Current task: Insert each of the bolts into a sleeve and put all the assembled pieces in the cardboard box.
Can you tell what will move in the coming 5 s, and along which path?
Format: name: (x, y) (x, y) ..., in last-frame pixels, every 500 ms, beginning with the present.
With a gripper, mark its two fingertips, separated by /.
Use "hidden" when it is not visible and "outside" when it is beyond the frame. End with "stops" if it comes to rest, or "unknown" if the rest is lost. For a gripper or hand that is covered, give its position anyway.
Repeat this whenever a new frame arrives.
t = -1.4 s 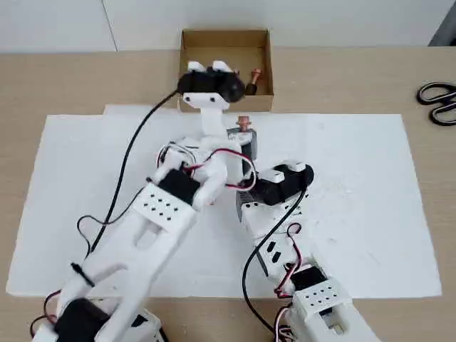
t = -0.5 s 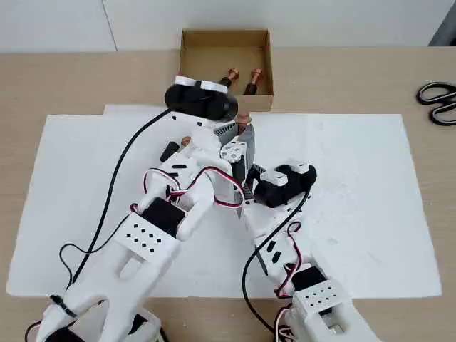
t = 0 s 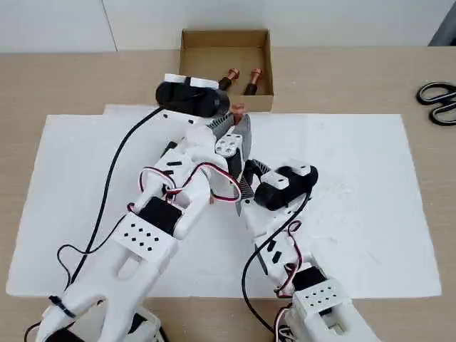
copper bolt: (237, 124) (240, 129) (243, 134) (244, 140) (240, 146) (241, 146) (244, 147) (243, 149) (243, 162) (242, 171) (255, 162)
left gripper: (233, 114)/(246, 115) (236, 120)/(248, 121) (239, 126)/(250, 127) (240, 133)/(251, 134) (236, 140)/(248, 140) (237, 140)/(249, 140) (239, 141)/(251, 141) (239, 143)/(251, 143) (235, 148)/(258, 155) (234, 151)/(259, 157) (181, 150)/(209, 153)
right gripper: (240, 171)/(255, 160) (240, 173)/(255, 163) (240, 175)/(255, 165) (239, 177)/(255, 166) (239, 176)/(254, 165) (239, 176)/(254, 165) (239, 176)/(254, 165) (239, 176)/(254, 165) (238, 176)/(254, 165) (237, 176)/(253, 165) (247, 163)/(263, 155)

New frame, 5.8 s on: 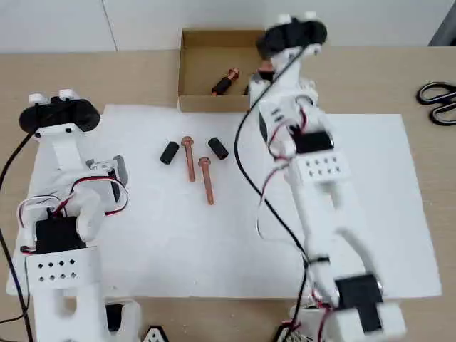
copper bolt: (266, 74) (254, 64) (246, 58) hidden hidden hidden (252, 76) stops
black sleeve: (266, 76) (254, 66) (247, 60) hidden hidden hidden (249, 81) stops
left gripper: (93, 160)/(120, 156) (93, 160)/(120, 156) (93, 160)/(120, 157) (93, 162)/(120, 158) (93, 162)/(120, 158) (93, 162)/(120, 158) (113, 170)/(125, 168) stops
right gripper: (254, 76)/(274, 72) (243, 62)/(262, 59) (237, 53)/(255, 51) (234, 46)/(271, 47) (223, 33)/(265, 30) (208, 98)/(242, 88) (200, 129)/(229, 121) (206, 145)/(229, 140) (204, 149)/(227, 143) (204, 150)/(227, 145) (207, 153)/(222, 148)

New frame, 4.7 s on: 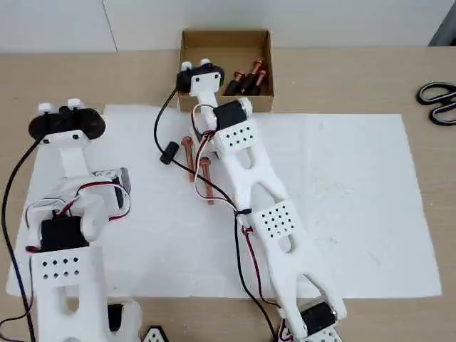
black sleeve: (218, 148) (215, 151) (224, 147) (241, 143) (252, 158) (257, 172) (256, 173) (257, 172) (259, 172) (263, 166) (271, 152)
left gripper: (113, 170)/(125, 168) (113, 170)/(125, 168) (113, 170)/(125, 168) (113, 170)/(125, 168) (113, 170)/(125, 168) (113, 170)/(125, 168) (113, 170)/(125, 168) (113, 170)/(125, 168) (113, 170)/(125, 168) (112, 168)/(129, 166) (133, 169)/(159, 167)
right gripper: (204, 151)/(227, 146) (208, 153)/(223, 148) (216, 149)/(231, 145) (233, 145)/(248, 141) (243, 155)/(260, 152) (247, 167)/(265, 165) (246, 168)/(264, 166) (247, 167)/(265, 165) (249, 167)/(267, 165) (253, 161)/(271, 160) (262, 147)/(280, 146)

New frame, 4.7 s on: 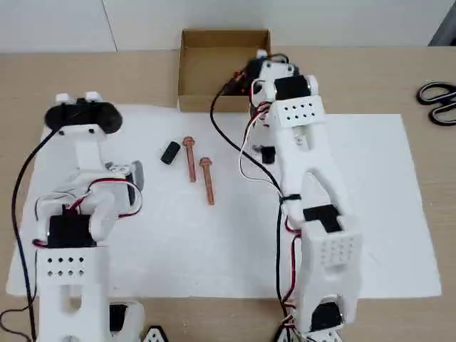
black sleeve: (268, 154) (274, 150) (280, 146) (281, 145) (281, 145) (281, 152) (281, 152) (280, 135) (285, 144) (289, 152) (283, 158)
copper bolt: (207, 180) (207, 180) (207, 180) (207, 180) (207, 180) (209, 180) (222, 170) (203, 125) (202, 125) (202, 125) (205, 129)
left gripper: (111, 163)/(138, 162) (147, 172)/(172, 170) (183, 181)/(206, 178) (192, 182)/(216, 177) (195, 180)/(219, 173) (202, 173)/(213, 171) (215, 162)/(227, 160) (197, 114)/(208, 113) (195, 114)/(207, 113) (196, 113)/(207, 111) (199, 110)/(211, 110)
right gripper: (259, 149)/(276, 148) (264, 145)/(282, 145) (270, 141)/(287, 141) (271, 140)/(289, 140) (271, 140)/(289, 140) (271, 147)/(289, 147) (271, 147)/(289, 147) (271, 130)/(289, 130) (275, 140)/(293, 138) (278, 149)/(296, 146) (273, 155)/(291, 151)

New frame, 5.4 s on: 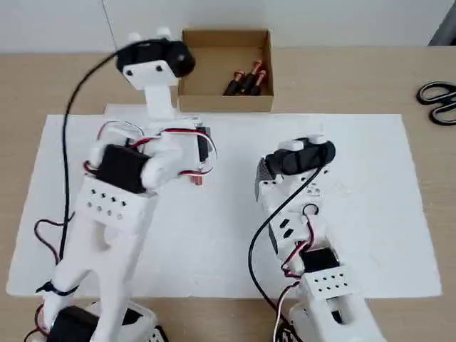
black sleeve: (274, 164) (265, 167) (256, 170) (248, 173) (249, 174) (251, 175) stops
copper bolt: (197, 158) (210, 148) (223, 138) (236, 128) (238, 130) (240, 133) (242, 138) (244, 143) (245, 148) (246, 150) (247, 158)
left gripper: (192, 135)/(205, 134) (204, 129)/(218, 128) (217, 123)/(230, 122) (230, 116)/(243, 116) (233, 120)/(245, 120) (235, 123)/(248, 123) (238, 128)/(250, 128) (239, 133)/(252, 134) (239, 138)/(253, 140) (239, 143)/(257, 145) (239, 146)/(266, 150)
right gripper: (263, 160)/(281, 155) (255, 165)/(272, 159) (246, 171)/(264, 162) (238, 176)/(256, 166) (239, 177)/(257, 167) (241, 178)/(258, 168) stops

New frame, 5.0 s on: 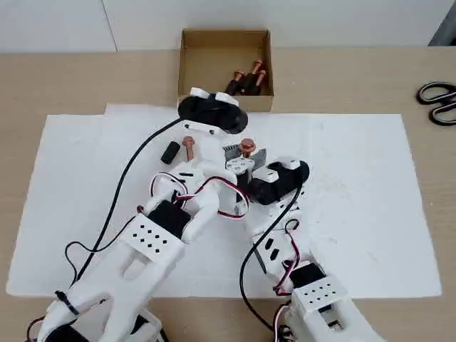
black sleeve: (252, 177) (251, 179) (260, 153) (269, 126) hidden hidden (242, 56) hidden hidden (244, 67) (244, 67)
copper bolt: (247, 158) hidden hidden (269, 118) (262, 76) hidden (242, 54) hidden hidden (242, 73) (242, 73)
copper bolt with black sleeve: (233, 84) (233, 84) (233, 84) (233, 84) (233, 84) (233, 84) (232, 84) (225, 84) (217, 84) (210, 84) (212, 84)
left gripper: (239, 146)/(266, 150) (232, 147)/(267, 154) (182, 150)/(218, 154) (132, 154)/(168, 154) (120, 160)/(160, 161) (120, 162)/(160, 163) (120, 162)/(160, 164) (116, 164)/(157, 165) (100, 166)/(141, 166) (83, 169)/(125, 168) (66, 181)/(108, 177)
right gripper: (243, 180)/(260, 170) (242, 181)/(259, 171) (249, 153)/(268, 145) (257, 125)/(277, 120) (247, 74)/(267, 69) (236, 52)/(254, 48) (233, 54)/(255, 51) (226, 60)/(266, 56) (197, 89)/(233, 80) (169, 118)/(201, 105) (152, 139)/(184, 130)

